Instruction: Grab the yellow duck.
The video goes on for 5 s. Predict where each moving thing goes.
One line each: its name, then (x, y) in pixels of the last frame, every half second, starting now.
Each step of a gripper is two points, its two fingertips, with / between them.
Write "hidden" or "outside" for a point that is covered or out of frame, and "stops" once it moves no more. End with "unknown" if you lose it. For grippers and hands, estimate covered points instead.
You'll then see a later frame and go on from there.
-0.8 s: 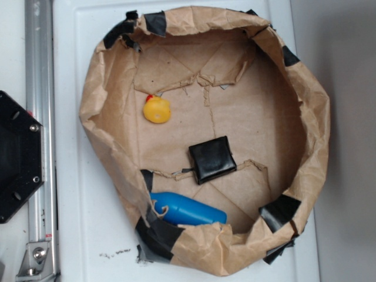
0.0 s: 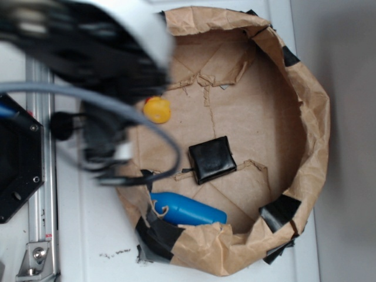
yellow rubber duck: (157, 109) (157, 109) (157, 109) (157, 109) (157, 109) (157, 108) (159, 109) (162, 112) (162, 133) hidden hidden
black robot gripper: (106, 97)/(147, 103) (160, 104)/(200, 111) (149, 98)/(186, 109) (145, 95)/(181, 109) (142, 92)/(178, 105) (138, 88)/(174, 102) (142, 92)/(177, 105) (149, 99)/(172, 109) (152, 125)/(174, 132) (153, 137)/(174, 142) (149, 136)/(170, 141)

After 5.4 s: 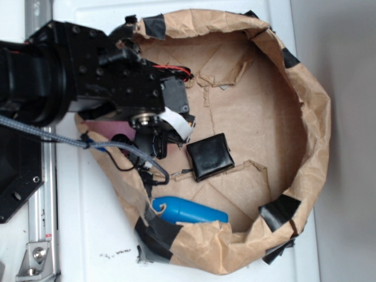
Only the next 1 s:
black robot gripper: (143, 130)/(163, 137) (137, 128)/(158, 135) (133, 131)/(154, 139)

